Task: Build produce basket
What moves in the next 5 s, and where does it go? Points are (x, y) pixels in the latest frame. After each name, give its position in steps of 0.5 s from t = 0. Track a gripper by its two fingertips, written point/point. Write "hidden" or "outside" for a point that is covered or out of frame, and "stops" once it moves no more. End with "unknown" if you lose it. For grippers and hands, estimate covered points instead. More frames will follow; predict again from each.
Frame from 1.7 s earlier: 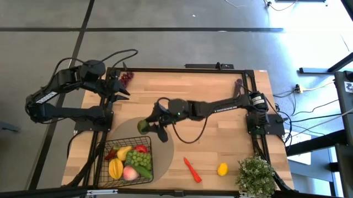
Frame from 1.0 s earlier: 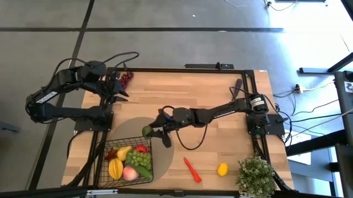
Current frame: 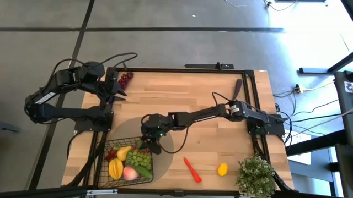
robot's left gripper: (127, 96)/(126, 100) (127, 96)/(126, 100) (127, 96)/(126, 99) (127, 96)/(126, 99) (126, 97)/(125, 100) (125, 95)/(125, 98) (121, 84)/(123, 86) (123, 85)/(125, 87) (121, 88)/(123, 91) (124, 88)/(126, 90) (125, 89)/(126, 91)
robot's right gripper: (140, 147)/(139, 142) (140, 148)/(139, 142) (141, 149)/(140, 142) (141, 149)/(140, 142) (143, 148)/(141, 140) (148, 127)/(149, 117) (165, 108)/(166, 98) (188, 135)/(194, 129) (189, 161)/(197, 157) (190, 169)/(197, 165) (188, 172)/(194, 167)

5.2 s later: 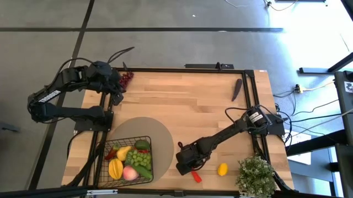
orange carrot: (193, 171) (192, 171) (179, 150) (159, 136) (141, 138) (134, 152) (139, 163) (140, 167) (139, 166) (138, 169) (138, 170)
robot's left gripper: (125, 89)/(126, 91) (125, 89)/(126, 91) (125, 88)/(126, 91) (124, 88)/(125, 91) (125, 91)/(125, 94) (123, 93)/(124, 96) (123, 93)/(123, 96) (123, 100)/(123, 103) (122, 109)/(120, 112) stops
robot's right gripper: (189, 171)/(194, 167) (188, 167)/(189, 166) (179, 150)/(179, 150) (155, 131)/(155, 131) (139, 134)/(139, 134) (131, 152)/(131, 152) (136, 162)/(136, 162) (139, 167)/(138, 167) (138, 165)/(137, 164) (138, 167)/(136, 163) (136, 148)/(135, 143)

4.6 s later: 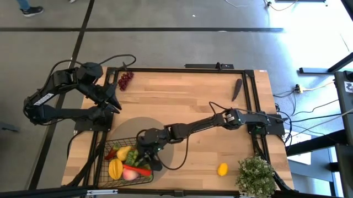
robot's left gripper: (122, 109)/(120, 112) (121, 108)/(120, 111) (119, 106)/(117, 109) (122, 93)/(122, 96) (121, 73)/(124, 75) (124, 76)/(127, 77) (124, 78)/(126, 80) (122, 80)/(124, 81) (122, 87)/(125, 88) (124, 87)/(126, 88) (122, 83)/(124, 84)
robot's right gripper: (137, 166)/(135, 162) (138, 140)/(138, 134) (155, 105)/(157, 100) (192, 78)/(196, 75) (199, 67)/(203, 64) (194, 74)/(196, 70) (194, 74)/(196, 70) (194, 74)/(196, 70) (190, 71)/(193, 68) stops

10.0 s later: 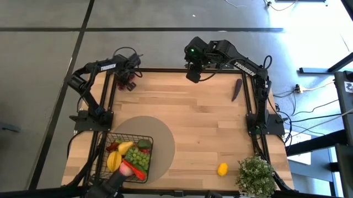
red grape bunch: (125, 81) (123, 85) (122, 89) (118, 95) (108, 109) (105, 121) (108, 128) (105, 136) (107, 141) stops
robot's left gripper: (122, 83)/(122, 83) (122, 78)/(122, 78) (119, 83)/(119, 83) (116, 92)/(116, 92) (102, 109)/(102, 109) (97, 117)/(97, 117) (101, 125)/(101, 125) (100, 131)/(100, 131) (103, 136)/(103, 136) (109, 134)/(109, 134) (110, 133)/(109, 135)
robot's right gripper: (191, 69)/(193, 65) (191, 68)/(193, 64) (187, 71)/(189, 67) (180, 81)/(180, 77) (177, 88)/(177, 85) (176, 95)/(175, 91) stops

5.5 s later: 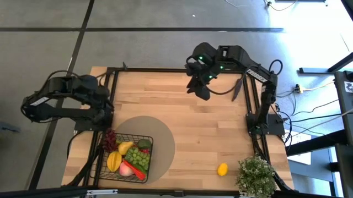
robot's left gripper: (115, 109)/(115, 111) (117, 98)/(118, 99) (118, 96)/(119, 98) (125, 106)/(124, 108) (123, 113)/(122, 115) (125, 106)/(124, 109) stops
robot's right gripper: (187, 93)/(187, 89) (198, 87)/(201, 83) (210, 104)/(214, 102) (217, 129)/(222, 127) (212, 129)/(217, 128) (208, 132)/(213, 131) (220, 147)/(226, 148) (218, 156)/(229, 158) (219, 164)/(231, 163) (219, 167)/(230, 168) (218, 174)/(229, 173)

